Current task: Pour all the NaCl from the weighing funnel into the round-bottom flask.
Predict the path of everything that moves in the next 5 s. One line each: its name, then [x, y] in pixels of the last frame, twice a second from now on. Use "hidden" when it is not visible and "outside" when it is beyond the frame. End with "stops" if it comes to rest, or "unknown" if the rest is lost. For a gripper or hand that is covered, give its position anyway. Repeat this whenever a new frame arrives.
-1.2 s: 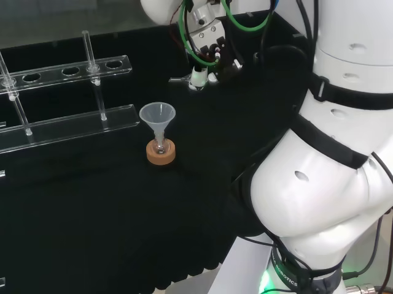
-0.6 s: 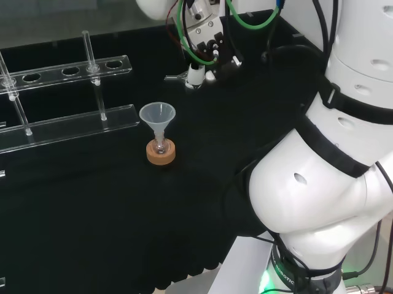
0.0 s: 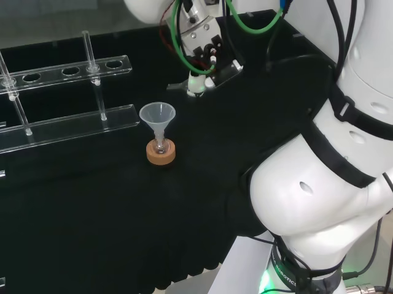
clear glass weighing funnel: [191, 85] [188, 99] [184, 101] [183, 102] [182, 102] [182, 101] [181, 101] [181, 102] stops
robot's hand: [204, 94] [201, 108] [200, 112] [201, 106] [198, 110] [196, 106] [196, 104] [194, 104] [192, 103] [193, 102] [192, 100]

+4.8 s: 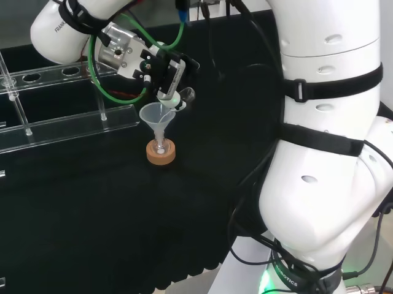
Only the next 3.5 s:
clear glass weighing funnel: [179, 102] [176, 102] [174, 102] [174, 101] [173, 100] [174, 101] [176, 97] [180, 93]
robot's hand: [194, 101] [190, 100] [185, 98] [185, 96] [185, 95] [184, 96] [188, 96] [192, 95]

